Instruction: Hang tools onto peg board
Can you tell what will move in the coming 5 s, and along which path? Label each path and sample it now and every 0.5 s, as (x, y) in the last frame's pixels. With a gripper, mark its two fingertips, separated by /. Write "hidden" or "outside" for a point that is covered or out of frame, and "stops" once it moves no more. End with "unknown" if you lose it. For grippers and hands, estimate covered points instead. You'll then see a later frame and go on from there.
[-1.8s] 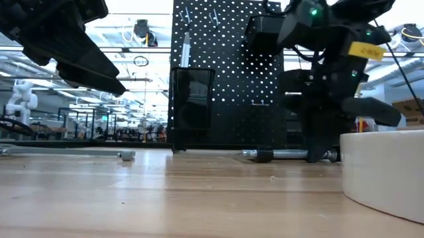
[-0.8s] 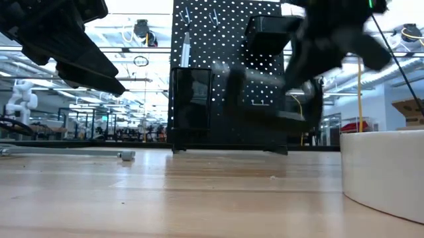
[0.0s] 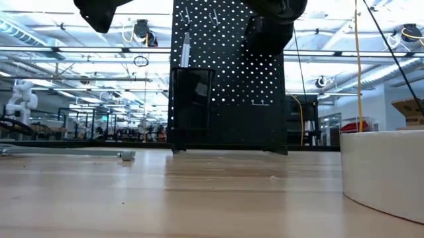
black C-clamp: (268, 7) (247, 8) (223, 10) (211, 12) (211, 11) (206, 10) (198, 7) (201, 6) (207, 10) (213, 11) (223, 7)
robot's left gripper: outside outside outside outside outside outside outside outside (185, 9)/(187, 3) (188, 12)/outside (185, 14)/outside
robot's right gripper: outside outside outside outside outside outside outside (238, 12)/(224, 11) (223, 45)/(215, 34) (220, 44)/(215, 37) (236, 17)/(231, 15)

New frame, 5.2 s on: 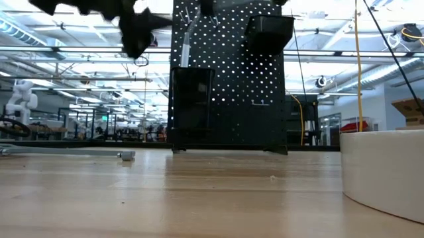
black C-clamp: (229, 4) hidden hidden hidden hidden hidden hidden hidden hidden hidden (192, 1)
robot's left gripper: (181, 21)/outside outside outside outside outside outside outside outside outside outside outside

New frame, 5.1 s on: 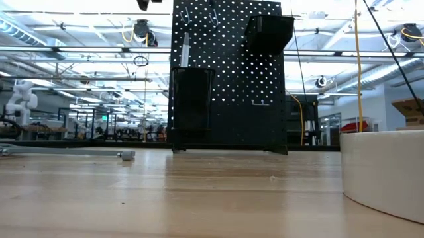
black C-clamp: (192, 1) (187, 11) (187, 16) (187, 21) (187, 25) (189, 27) (191, 28) (190, 28) (190, 28) (191, 27) (193, 25)
robot's left gripper: outside (179, 10)/(179, 8) (179, 15)/(179, 13) (179, 17)/(179, 15) (180, 26)/(180, 24) (183, 27)/(183, 25) (183, 29)/(184, 23) (177, 27)/(177, 21) (170, 26)/(171, 20) (172, 23)/(172, 22) (173, 19)/(174, 18)

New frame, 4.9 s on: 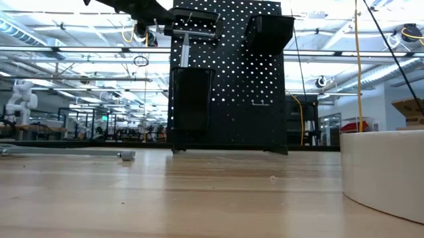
black C-clamp: (192, 26) (199, 22) (201, 23) (200, 27) stops
robot's left gripper: (173, 20)/(174, 19) (179, 15)/(180, 14) (183, 18)/(184, 17) (181, 23)/(182, 22) (179, 30)/(181, 24) (175, 23)/(177, 13) (153, 23)/(155, 12) (138, 25)/(135, 8) (128, 9)/outside (118, 53)/(106, 35) (113, 55)/(100, 40)
robot's right gripper: outside outside outside outside outside outside outside outside outside (339, 32)/(313, 66) outside

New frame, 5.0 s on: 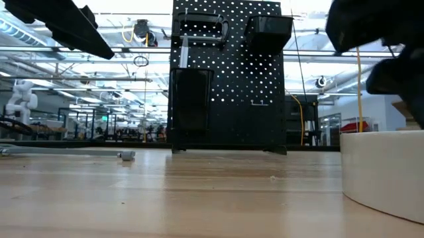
masking tape roll: (391, 173) (391, 173) (394, 173) (407, 167) hidden hidden hidden (348, 29) (308, 65) (275, 94) (271, 100)
robot's left gripper: (113, 55)/(100, 40) (119, 56)/(108, 44) (119, 55)/(108, 43) (120, 52)/(110, 39) (120, 52)/(109, 39) (121, 49)/(110, 35) (134, 22)/outside (195, 46)/(201, 18) (208, 66)/(218, 48) stops
robot's right gripper: outside outside/(405, 131) outside outside (356, 1)/(354, 3) outside outside (341, 54)/(344, 57) (304, 81)/(309, 83) (286, 105)/(291, 107) (280, 110)/(285, 112)

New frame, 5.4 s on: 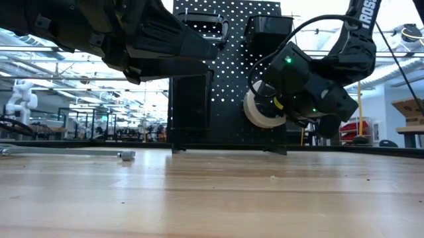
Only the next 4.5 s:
masking tape roll: (267, 104) (264, 106) (261, 114) stops
robot's left gripper: (207, 67)/(214, 53) (207, 67)/(214, 52) (207, 66)/(214, 51) (208, 65)/(214, 49) (208, 64)/(214, 48) (207, 63)/(212, 46) (197, 54)/(199, 37) (116, 72)/(107, 62) (78, 108)/(66, 109) (68, 144)/(57, 145)
robot's right gripper: (281, 110)/(286, 113) (277, 109)/(282, 112) (271, 113)/(283, 117) (268, 115)/(285, 119) (265, 112)/(286, 112) (254, 89)/(272, 85) (263, 12)/(264, 31) outside/(268, 5) outside outside

